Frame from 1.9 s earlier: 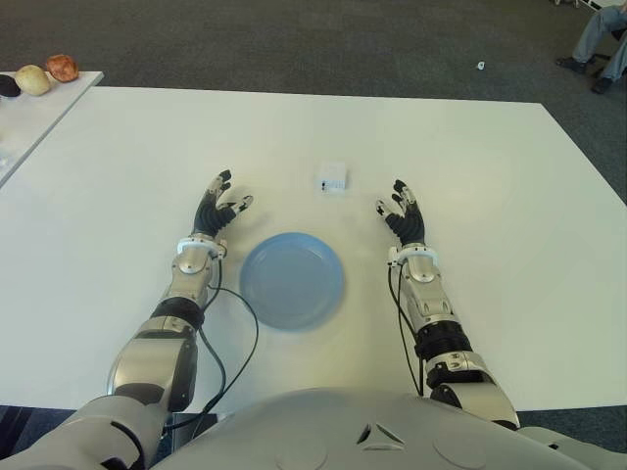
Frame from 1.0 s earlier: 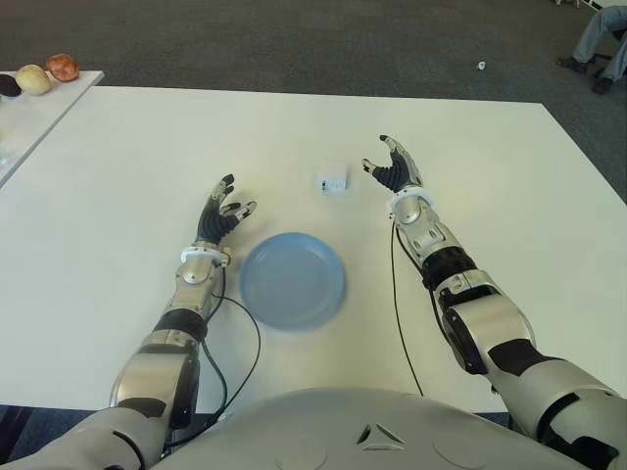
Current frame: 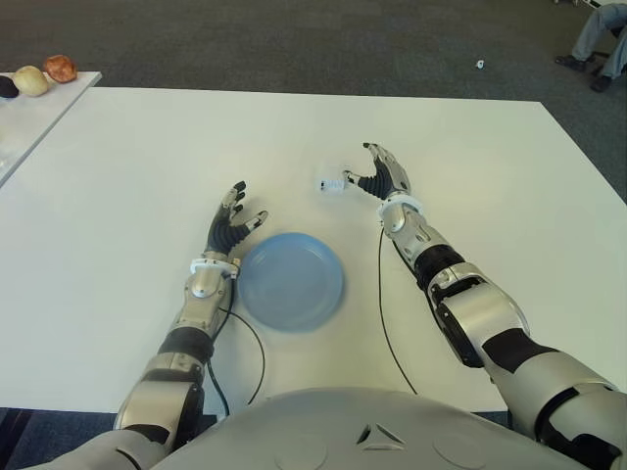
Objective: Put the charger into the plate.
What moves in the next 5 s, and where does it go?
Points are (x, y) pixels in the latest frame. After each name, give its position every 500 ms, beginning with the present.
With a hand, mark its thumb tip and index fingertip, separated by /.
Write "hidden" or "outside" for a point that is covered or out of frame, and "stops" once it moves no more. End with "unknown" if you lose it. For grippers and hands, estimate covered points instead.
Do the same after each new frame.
white charger: (333, 177) (332, 177) (331, 177) (330, 177) (330, 177) (330, 177) (330, 177) (330, 177) (330, 177) (330, 177) (342, 191)
left robot hand: (266, 212)/(244, 182) (269, 216)/(247, 185) (272, 219)/(249, 188) (275, 222)/(252, 191) (274, 222)/(252, 191) (273, 221)/(252, 191) (269, 221)/(248, 191) (265, 221)/(245, 192) (261, 222)/(242, 193) (258, 225)/(239, 194) (253, 225)/(234, 195)
right robot hand: (345, 172)/(364, 144) (335, 185)/(351, 152) (325, 197)/(337, 160) (315, 210)/(323, 168) (311, 216)/(316, 173) (306, 222)/(309, 177) (304, 219)/(307, 175) (302, 216)/(305, 173) (300, 213)/(305, 171) (298, 209)/(306, 169) (314, 212)/(323, 174)

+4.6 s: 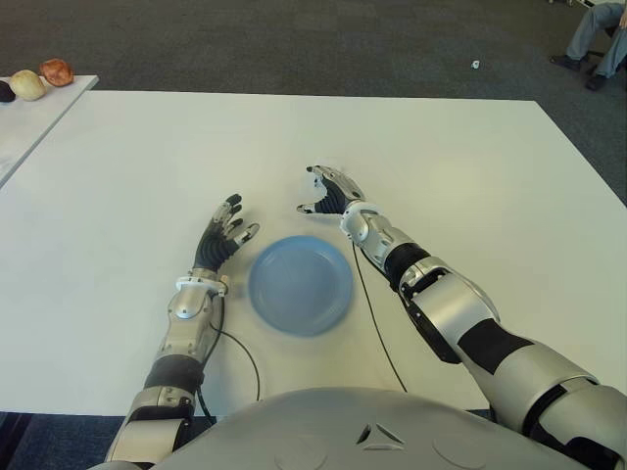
white charger: (330, 177) (344, 194) (359, 211) (379, 236) (384, 243) (388, 238) stops
left robot hand: (258, 225)/(239, 195) (252, 225)/(233, 195) (247, 224)/(228, 195) (240, 224)/(220, 195) (236, 222)/(216, 193) stops
right robot hand: (298, 208)/(307, 168) (317, 214)/(327, 175) (337, 220)/(347, 182) (360, 238)/(370, 202) (369, 248)/(377, 213) (371, 254)/(377, 218) (373, 256)/(377, 221) (377, 255)/(381, 219) (380, 241)/(394, 192) (375, 232)/(391, 178) (372, 234)/(384, 181)

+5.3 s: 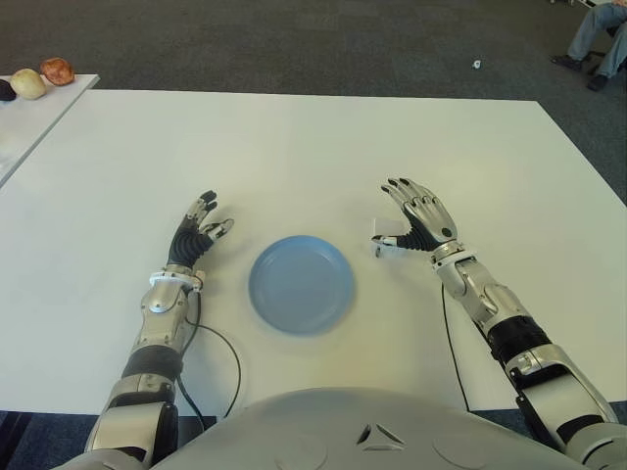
white charger: (389, 238) (394, 227) stops
right robot hand: (372, 238)/(382, 187) (379, 223)/(375, 189) (381, 228)/(370, 197) (382, 230)/(368, 200) (381, 229)/(367, 200) (377, 227)/(372, 192) (372, 225)/(379, 181) (370, 221)/(386, 174) (371, 219)/(389, 173) (369, 224)/(387, 177) (370, 230)/(387, 184)

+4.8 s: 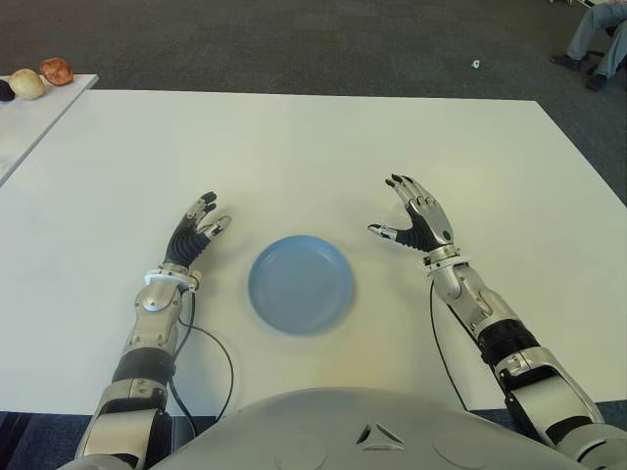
right robot hand: (368, 227)/(386, 180) (371, 234)/(389, 190) (374, 237)/(391, 195) (375, 235)/(392, 192) (376, 231)/(394, 190) (377, 230)/(395, 188) (377, 231)/(395, 188) (377, 232)/(396, 187) (377, 233)/(395, 188) stops

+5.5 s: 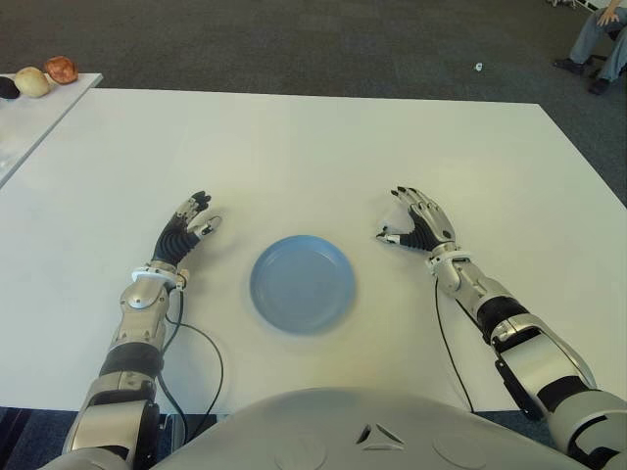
right robot hand: (376, 236)/(391, 192) (376, 236)/(391, 192) (376, 236)/(391, 192) (376, 235)/(391, 193) (376, 235)/(391, 193) (376, 233)/(392, 191) (375, 232)/(392, 194) (374, 233)/(391, 206) stops

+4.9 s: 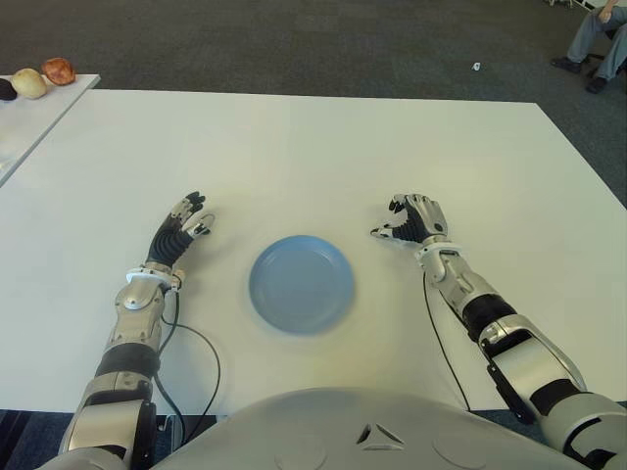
white charger: (400, 229) (401, 231) (402, 234) (403, 237) (404, 240) (404, 242) (406, 242) (406, 242) (407, 229) (405, 200) (400, 184)
right robot hand: (371, 232)/(390, 208) (369, 233)/(389, 210) (369, 235)/(389, 212) (369, 238)/(390, 214) (369, 240)/(390, 216) (369, 243)/(389, 216) (371, 244)/(391, 216) (371, 244)/(391, 216) (371, 232)/(391, 203) (366, 202)/(388, 170) (359, 186)/(383, 152)

